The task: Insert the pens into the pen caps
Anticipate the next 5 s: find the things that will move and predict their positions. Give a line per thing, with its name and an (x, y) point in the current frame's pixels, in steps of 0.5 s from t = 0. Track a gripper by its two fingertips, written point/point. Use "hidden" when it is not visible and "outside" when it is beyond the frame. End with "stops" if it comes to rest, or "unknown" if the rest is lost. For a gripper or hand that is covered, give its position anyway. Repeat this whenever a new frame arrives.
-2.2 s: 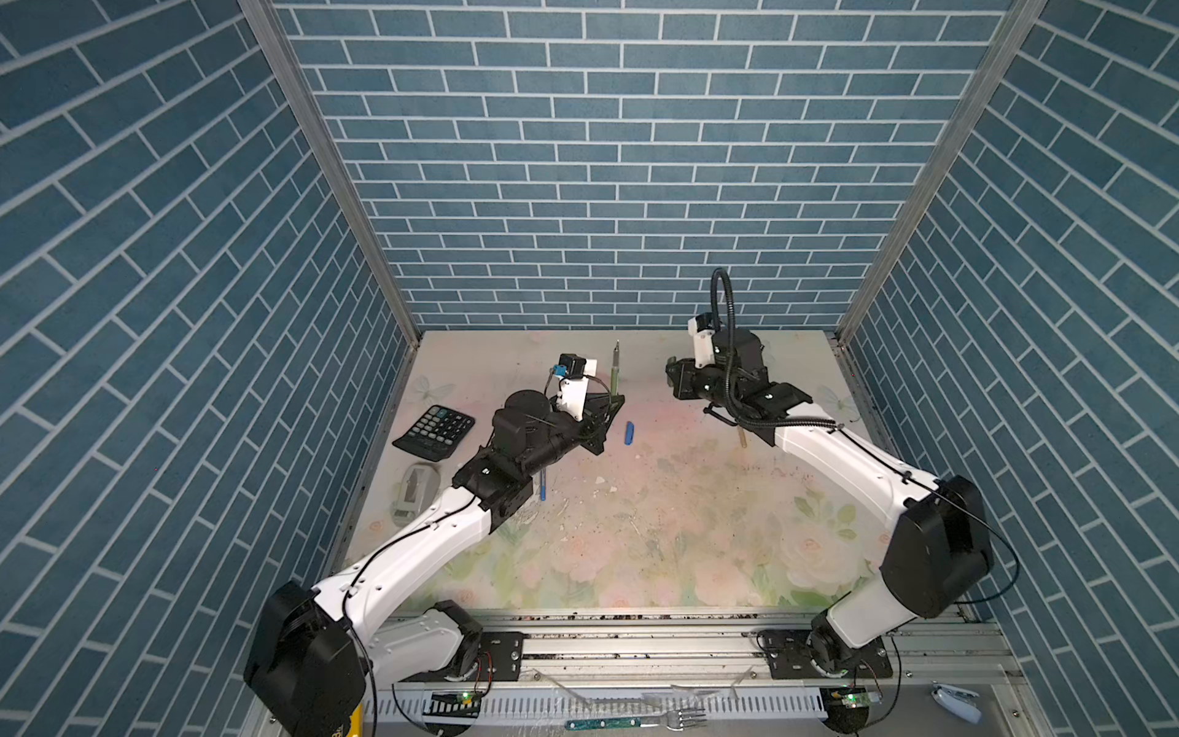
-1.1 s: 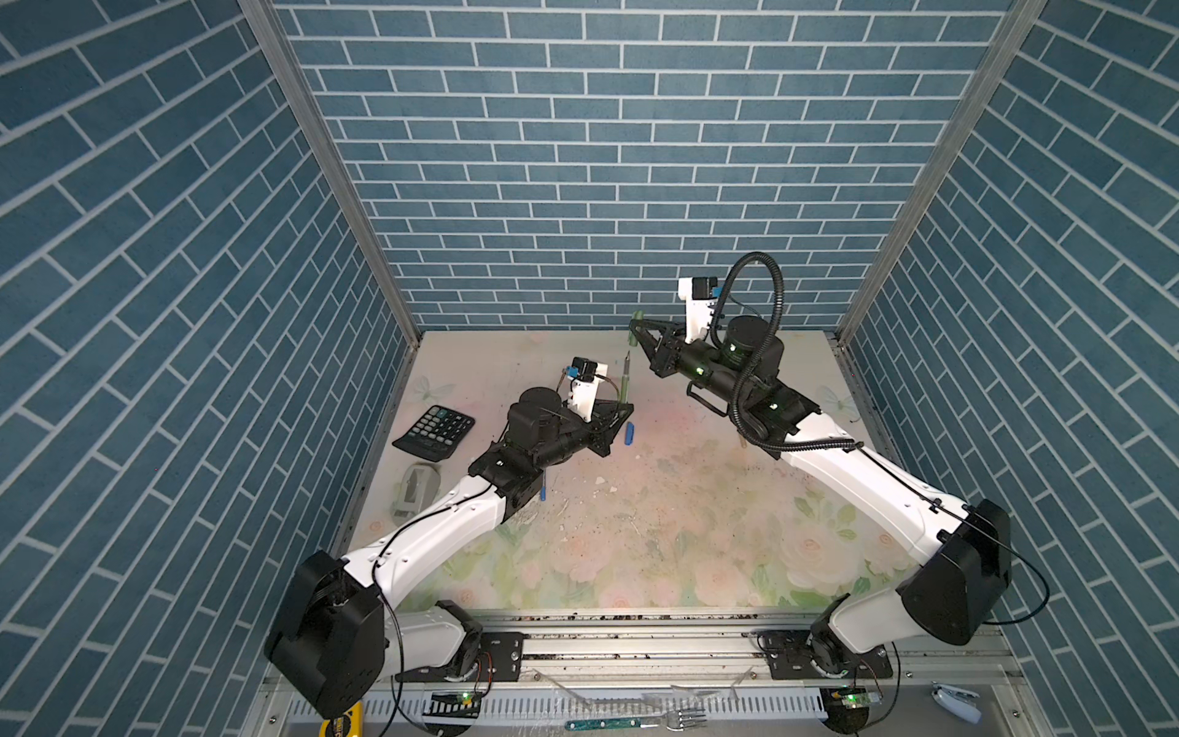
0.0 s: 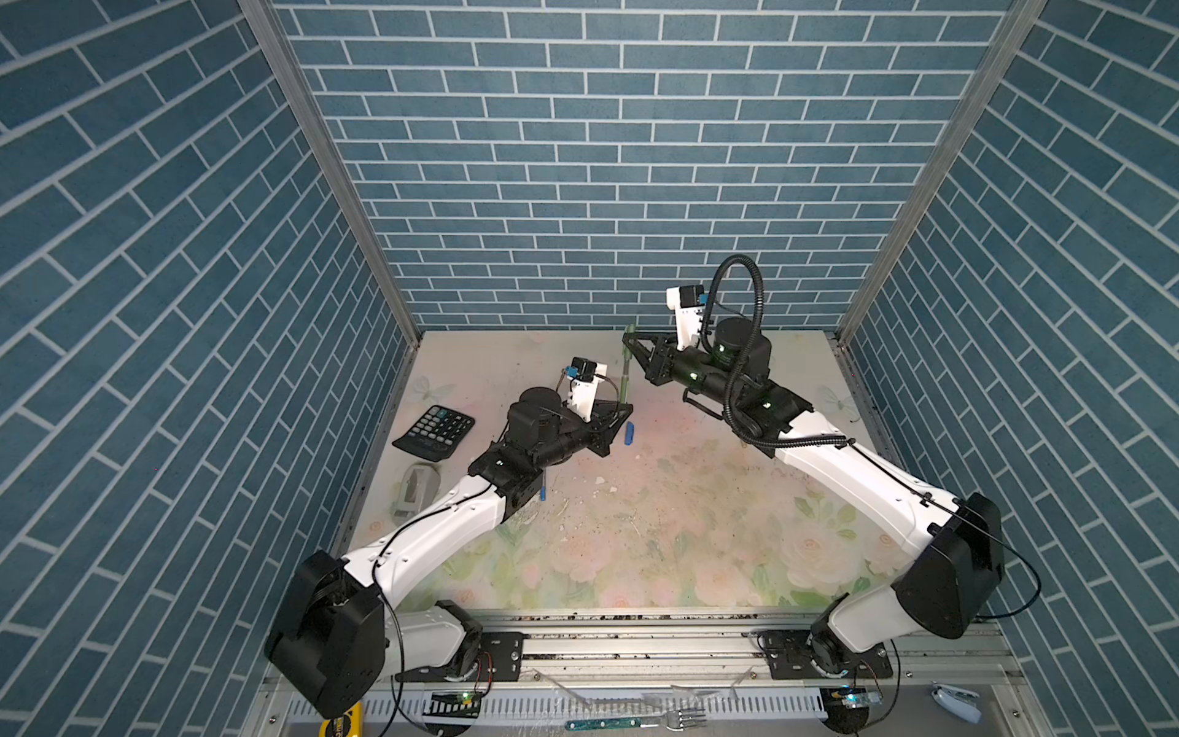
green pen: (625, 383) (623, 383) (623, 384) (624, 381) (626, 380) (626, 381) (625, 385) (630, 372) (637, 365) (640, 359) (632, 346)
robot's left gripper: (629, 406)/(632, 408) (628, 406)/(632, 408) (627, 406)/(630, 408) (629, 402)/(632, 404) (630, 402)/(634, 404) (630, 404)/(634, 406) (629, 407)/(633, 409) (633, 390)/(636, 392) (638, 383)/(641, 385) (640, 376)/(644, 378) (642, 371)/(645, 373)
robot's right gripper: (625, 337)/(628, 337) (622, 348)/(625, 347) (615, 374)/(623, 373) (629, 348)/(644, 343) (628, 327)/(641, 323) (624, 336)/(631, 333) (621, 348)/(625, 347) (628, 335)/(631, 334) (635, 331)/(638, 330) (639, 326)/(643, 325) (642, 317)/(646, 317)

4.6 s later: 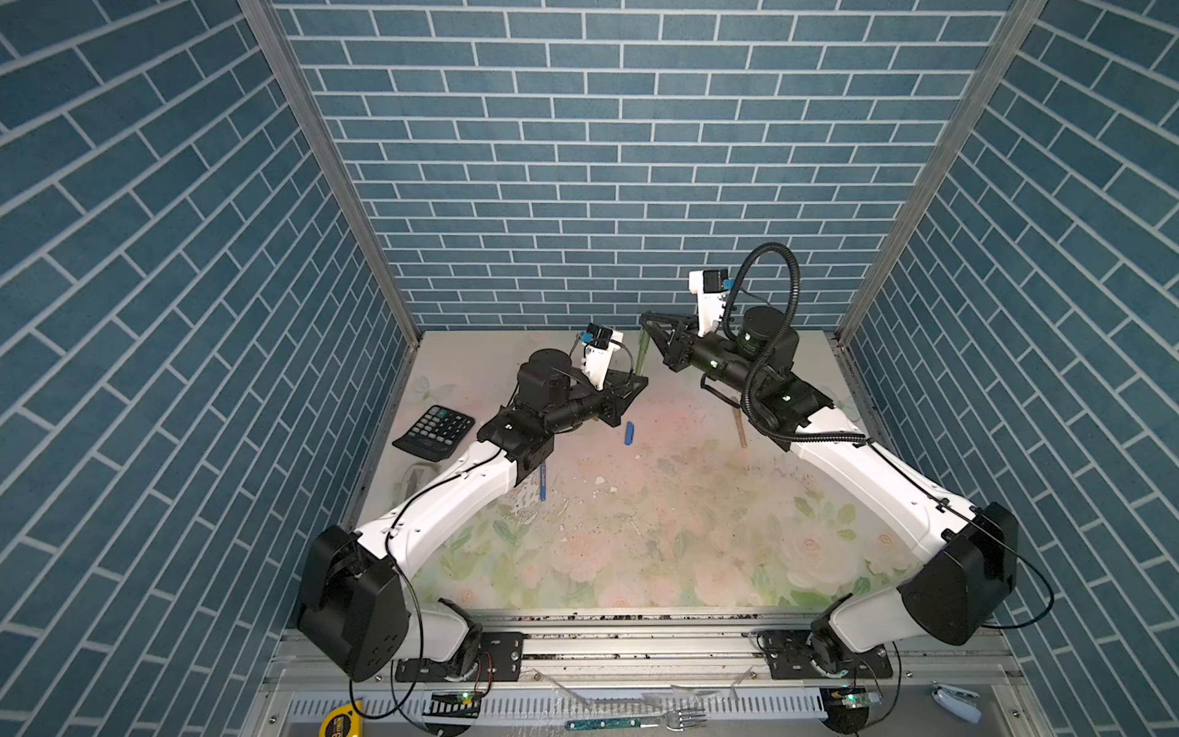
green pen: (641, 357) (630, 343) (605, 344) (601, 343) (605, 338) (650, 356) (700, 420) stops
green pen cap: (645, 333) (632, 319) (603, 320) (597, 317) (603, 312) (649, 330) (700, 400) (704, 407) stops
robot's left gripper: (640, 374)/(644, 376) (636, 365)/(639, 366) (614, 371)/(617, 372) (611, 367)/(614, 368) (604, 364)/(621, 371) (551, 360)/(584, 360) (539, 374)/(574, 370) (543, 376)/(577, 372) (535, 376)/(569, 371) (509, 404)/(541, 397) (529, 469)/(545, 468)
robot's right gripper: (639, 325)/(643, 324) (635, 321)/(644, 319) (629, 324)/(645, 318) (599, 355)/(603, 353) (601, 352)/(604, 351) (677, 361)/(680, 361) (699, 425)/(702, 426) (700, 430)/(713, 431) (707, 395)/(722, 397) (704, 414)/(714, 414) (699, 405)/(701, 405)

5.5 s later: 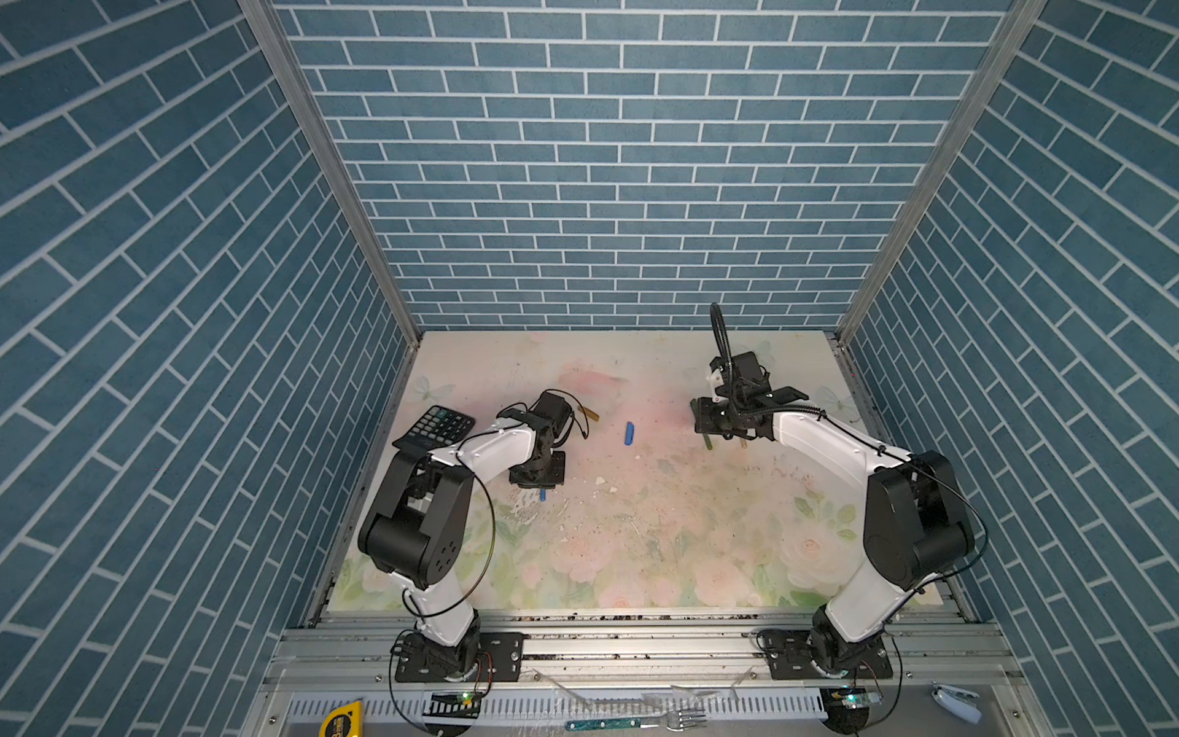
blue pen: (543, 474) (544, 474) (553, 465) (592, 415) (608, 390) (612, 390) (614, 391) (615, 391) (616, 391) (602, 385) (572, 374)
robot's left gripper: (537, 483)/(547, 484) (539, 487)/(546, 487) (551, 486)/(554, 487) (586, 431)/(590, 432) (601, 401)/(605, 403) (610, 406)/(613, 407) (612, 407)/(615, 408) (608, 401)/(621, 408) (613, 408)/(619, 411) (613, 407)/(616, 409) (569, 392)/(573, 392)
robot's right gripper: (697, 420)/(698, 420) (696, 421)/(697, 422) (697, 419)/(698, 419) (694, 402)/(701, 403) (666, 385)/(678, 384) (621, 376)/(632, 373) (608, 386)/(613, 384) (608, 386)/(611, 385) (610, 385)/(612, 385) (607, 385)/(616, 381) (632, 379)/(641, 378)

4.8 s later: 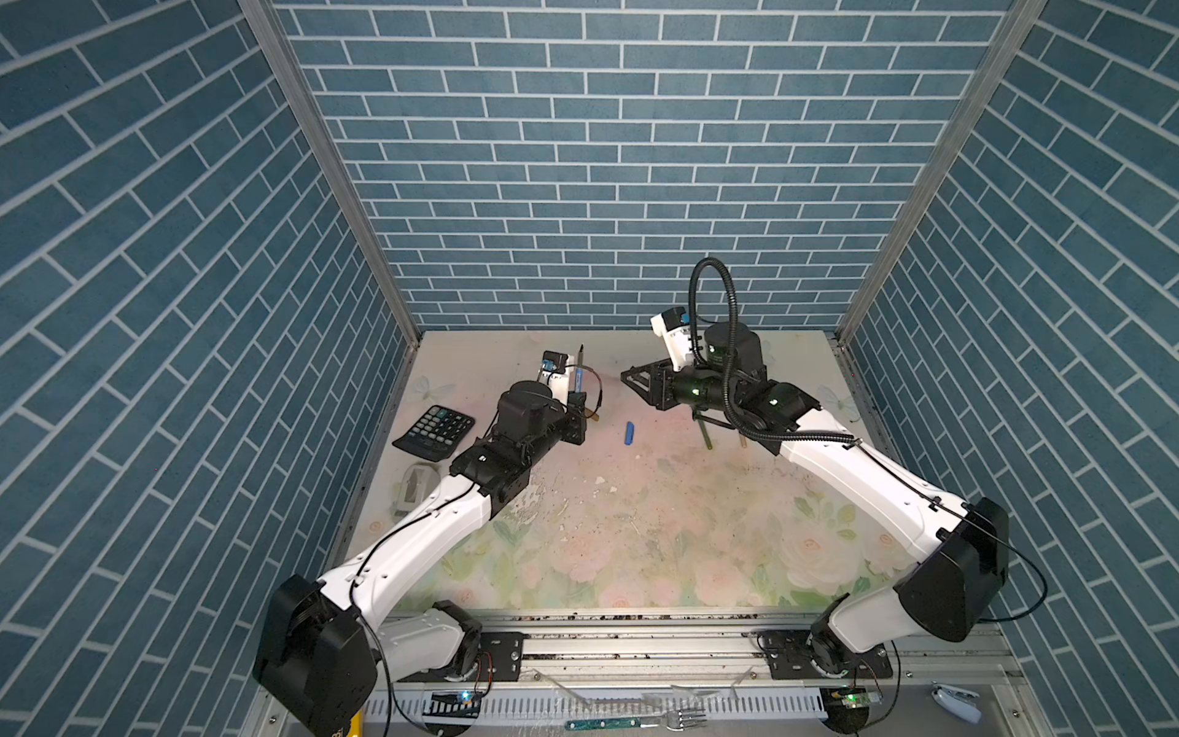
robot's right gripper: (623, 375)/(632, 373) (636, 404)/(645, 404) (630, 418)/(639, 419) (630, 432)/(639, 433) (628, 431)/(637, 432) (628, 432)/(637, 433) (625, 432)/(633, 432) (621, 419)/(641, 420) (617, 426)/(638, 425) (634, 442)/(650, 439) (631, 435)/(640, 431)

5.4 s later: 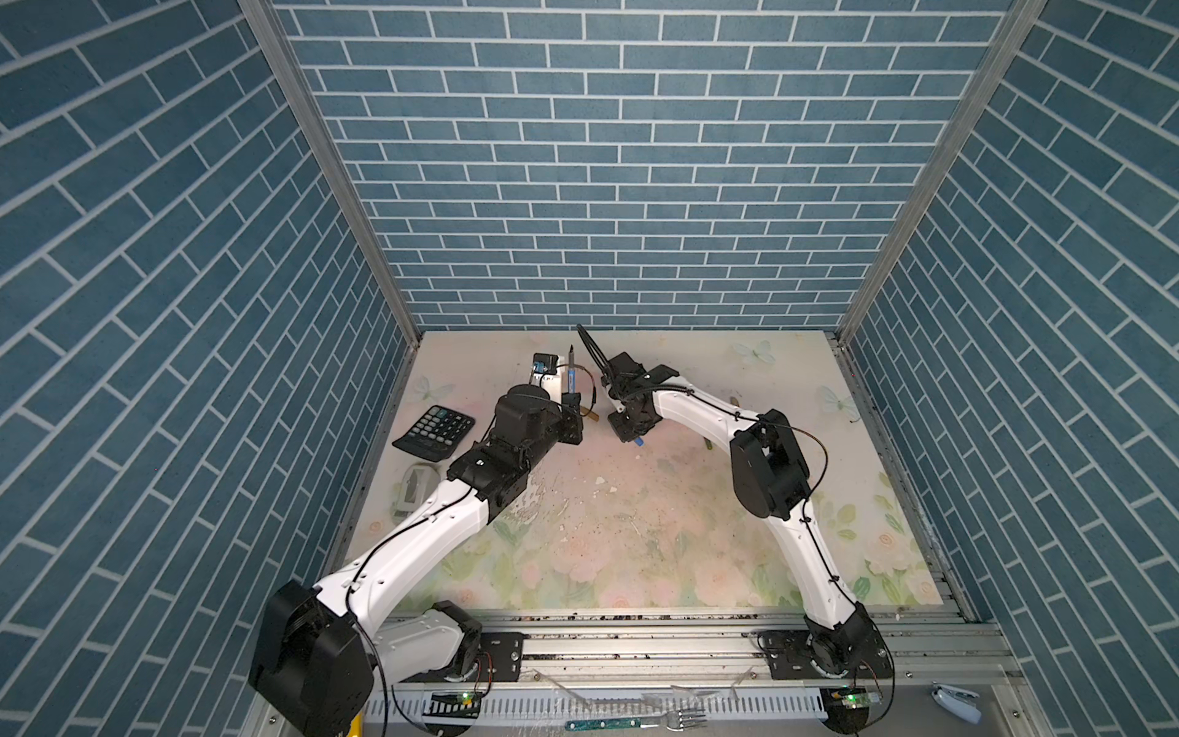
blue pen: (571, 378) (571, 378) (571, 378) (578, 379) (587, 380) (602, 382) stops
blue pen cap: (636, 435) (637, 435) (639, 429) (639, 399) (636, 368) (621, 341) (619, 332) (614, 332) (612, 333) (611, 336) (609, 342)
robot's left gripper: (575, 395)/(579, 396) (575, 395)/(579, 396) (575, 395)/(579, 396) (580, 394)/(584, 394) (594, 396)/(598, 397) (608, 401)/(611, 402) stops
robot's right gripper: (623, 433)/(631, 428) (629, 435)/(635, 431) (635, 429)/(640, 427) (641, 425)/(645, 425) (634, 357)/(638, 357) (620, 335)/(623, 334) (613, 325)/(617, 324) (610, 327)/(614, 326) (607, 329)/(611, 328) (605, 333)/(609, 332) (602, 339)/(606, 338)

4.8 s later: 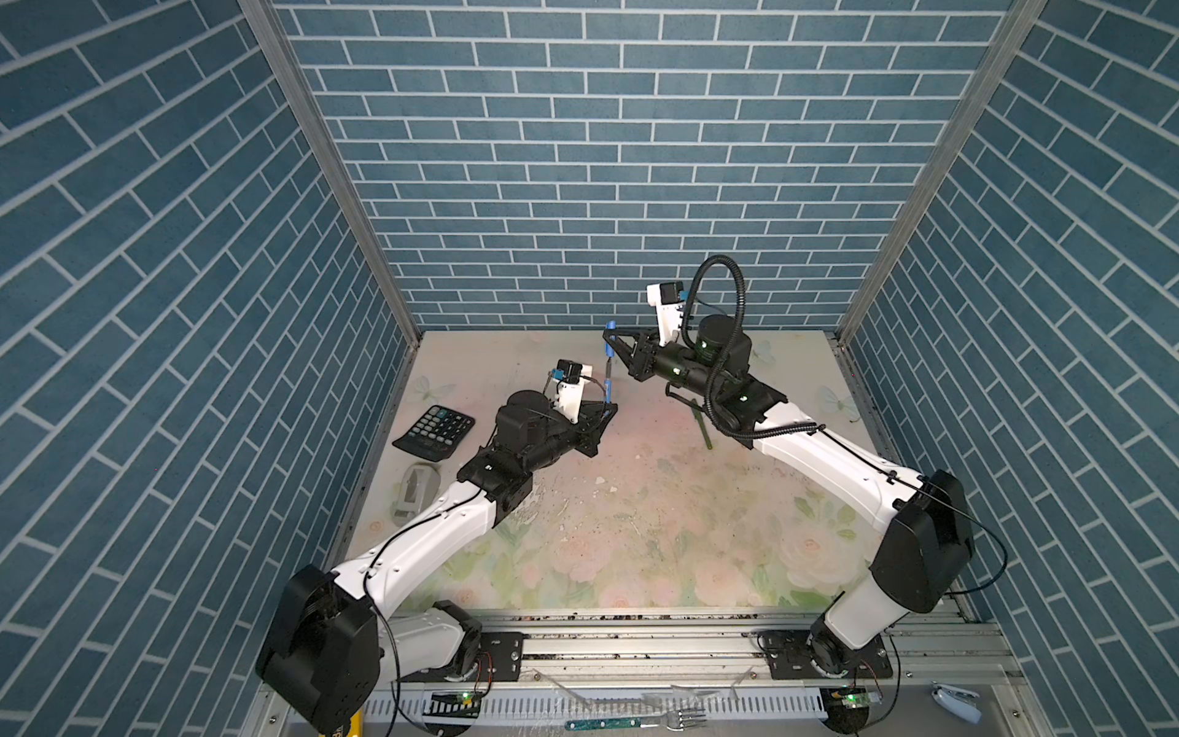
blue pen: (608, 387) (608, 389) (606, 387) (601, 380) (601, 380) (603, 383) (607, 386) (611, 371) (610, 358) (602, 364) (599, 364)
blue pen cap: (610, 339) (608, 348) (606, 361) (601, 356) (603, 356) (605, 361) (609, 363) (615, 347) (611, 334) (601, 340) (597, 340)
robot's right gripper: (604, 333)/(608, 332) (603, 346)/(606, 344) (601, 358)/(605, 357) (604, 377)/(616, 373) (606, 327)/(619, 324) (599, 347)/(603, 346) (603, 353)/(607, 352) (612, 345)/(615, 344) (620, 344)/(625, 343) (622, 345)/(638, 340) (597, 369)/(606, 366)

